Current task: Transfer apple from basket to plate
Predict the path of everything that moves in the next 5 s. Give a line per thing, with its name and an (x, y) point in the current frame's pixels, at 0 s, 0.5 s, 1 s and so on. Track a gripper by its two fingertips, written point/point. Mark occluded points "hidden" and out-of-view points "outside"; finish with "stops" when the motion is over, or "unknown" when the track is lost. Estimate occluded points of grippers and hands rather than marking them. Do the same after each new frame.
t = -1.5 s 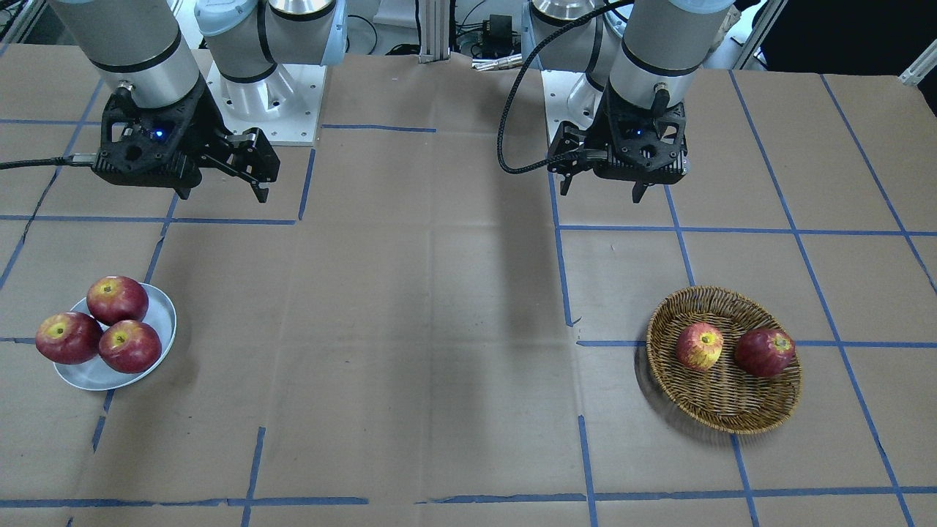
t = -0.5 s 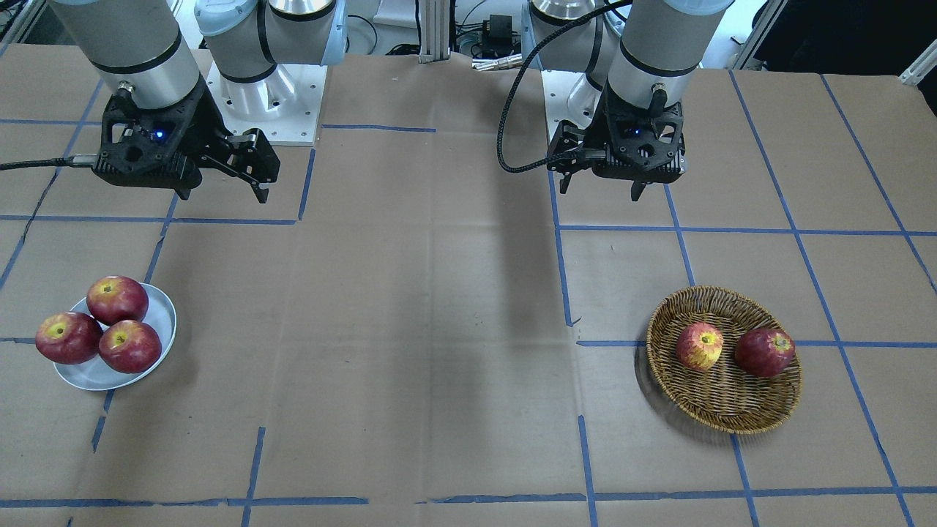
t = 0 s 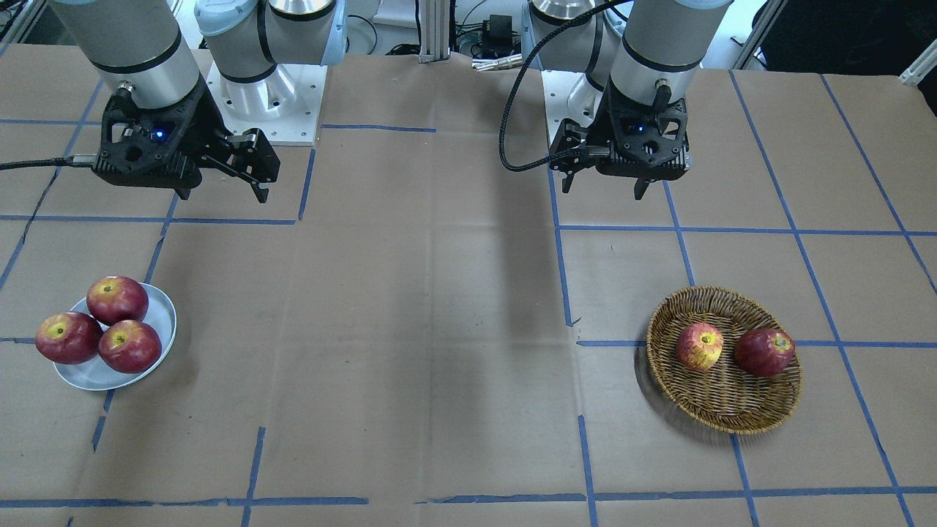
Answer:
red-yellow apple: (700, 346) (700, 346) (700, 346) (700, 346) (700, 346) (700, 346) (700, 346) (685, 341) (654, 330) (622, 319) (556, 312)
robot's left gripper: (633, 195)/(568, 189) (642, 186)/(576, 180) (692, 234)/(629, 224) (712, 292)/(654, 277) (719, 327)/(664, 307) (729, 347)/(676, 326) (726, 356)/(674, 335) (719, 358)/(672, 339) (712, 354)/(681, 342) (679, 330)/(647, 322) (566, 310)/(534, 307)

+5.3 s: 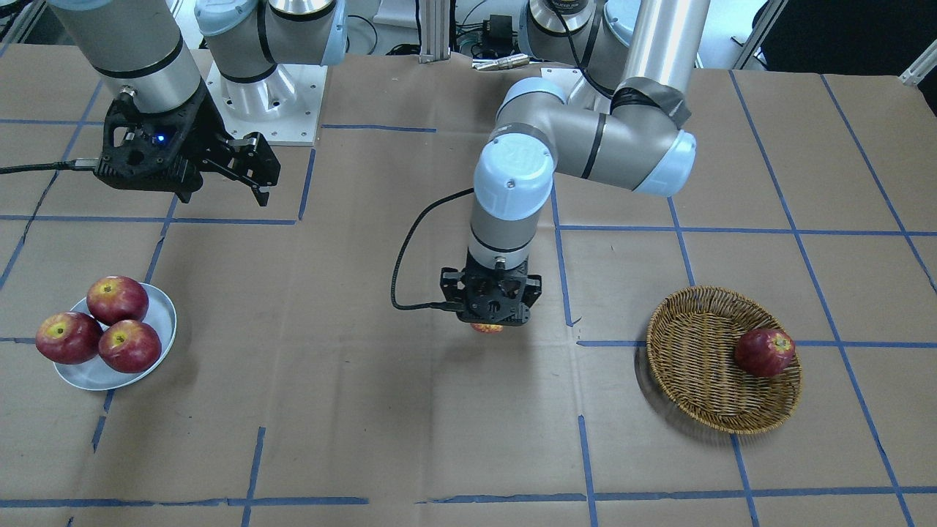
red-yellow apple: (489, 310) hidden hidden hidden (420, 337) stops
robot's left gripper: (502, 313)/(471, 310) (439, 333)/(408, 330) (432, 342)/(403, 338) (433, 340)/(403, 336) (446, 338)/(394, 331) (479, 318)/(420, 309) (579, 231)/(510, 221) (628, 207)/(557, 197) (633, 212)/(563, 203) stops
robot's right gripper: (263, 201)/(193, 197) (263, 201)/(193, 198) (263, 201)/(193, 198) (263, 201)/(193, 198) (263, 201)/(193, 198) (261, 211)/(191, 208) (285, 251)/(215, 248) (374, 290)/(310, 285) (435, 327)/(377, 323) (443, 336)/(390, 333) (441, 329)/(389, 326)

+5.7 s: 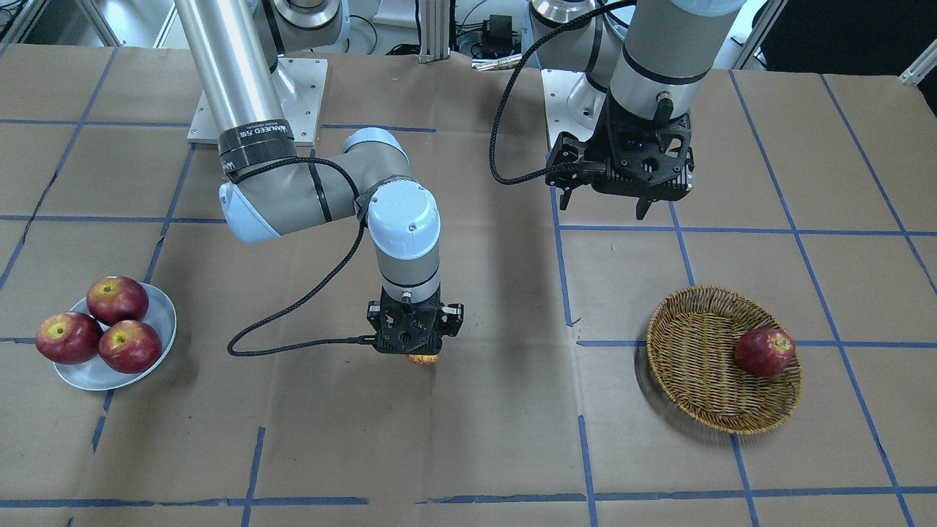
red-yellow apple: (422, 343) (311, 332) (201, 321) (118, 317) (58, 319) (63, 317) (75, 314) (85, 312) stops
robot's right gripper: (433, 337)/(403, 336) (414, 343)/(382, 342) (235, 320)/(197, 319) (106, 303)/(67, 304) (84, 316)/(47, 317) (99, 314)/(65, 315) (99, 312)/(62, 312) (100, 309)/(36, 309) (87, 293)/(15, 292) (162, 242)/(88, 235) (242, 207)/(167, 204)

